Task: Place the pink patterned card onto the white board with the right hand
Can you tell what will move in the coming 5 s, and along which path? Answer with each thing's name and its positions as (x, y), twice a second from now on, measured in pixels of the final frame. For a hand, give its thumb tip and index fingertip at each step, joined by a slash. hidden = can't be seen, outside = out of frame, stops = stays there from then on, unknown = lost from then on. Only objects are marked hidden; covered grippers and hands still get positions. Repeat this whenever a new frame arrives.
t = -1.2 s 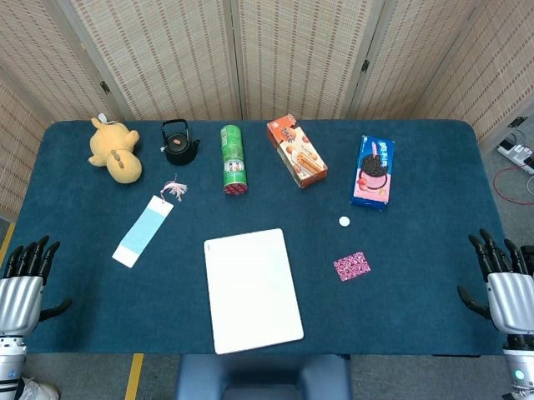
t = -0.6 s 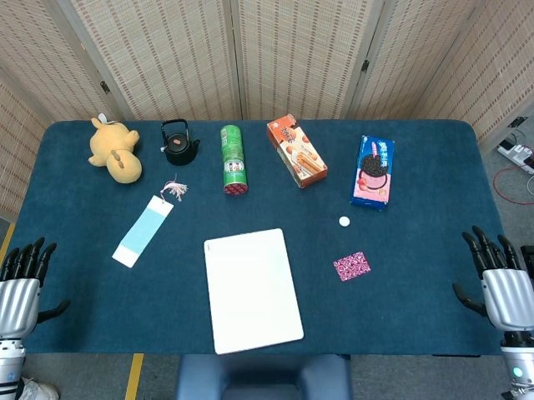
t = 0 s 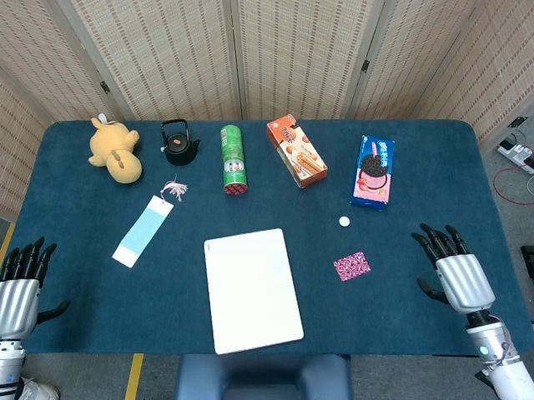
pink patterned card: (351, 266) (351, 266) (351, 266) (351, 266) (352, 267) (353, 269) (342, 266) (302, 272) (269, 280) stops
left robot hand: (68, 302)/(55, 245) (64, 305)/(50, 248) (64, 307)/(49, 250) (64, 308)/(50, 251) (63, 308)/(48, 252) (62, 309)/(47, 252) (61, 309)/(46, 252) (58, 311)/(42, 254) (56, 312)/(39, 256) (60, 311)/(45, 254) (66, 310)/(52, 253)
right robot hand: (418, 279)/(412, 234) (369, 276)/(355, 244) (360, 279)/(345, 251) (359, 280)/(345, 253) (360, 279)/(347, 253) (361, 279)/(349, 254) (352, 275)/(338, 251) (314, 279)/(296, 257) (285, 282)/(262, 257) (313, 263)/(288, 227) (350, 237)/(337, 210)

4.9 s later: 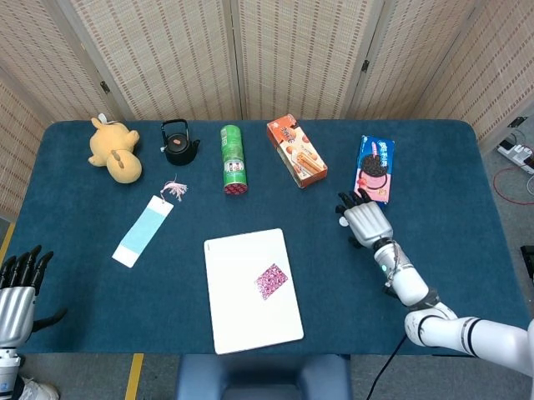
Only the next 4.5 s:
small white round magnet: (344, 221) (344, 221) hidden hidden hidden hidden hidden hidden hidden (268, 283)
right robot hand: (350, 239)/(336, 211) (351, 231)/(340, 206) (344, 225)/(336, 208) (343, 225)/(337, 210) (342, 223)/(335, 208) (341, 223)/(335, 208) (329, 231)/(320, 215) (293, 267)/(281, 251) (270, 285)/(258, 271) (272, 286)/(251, 264)

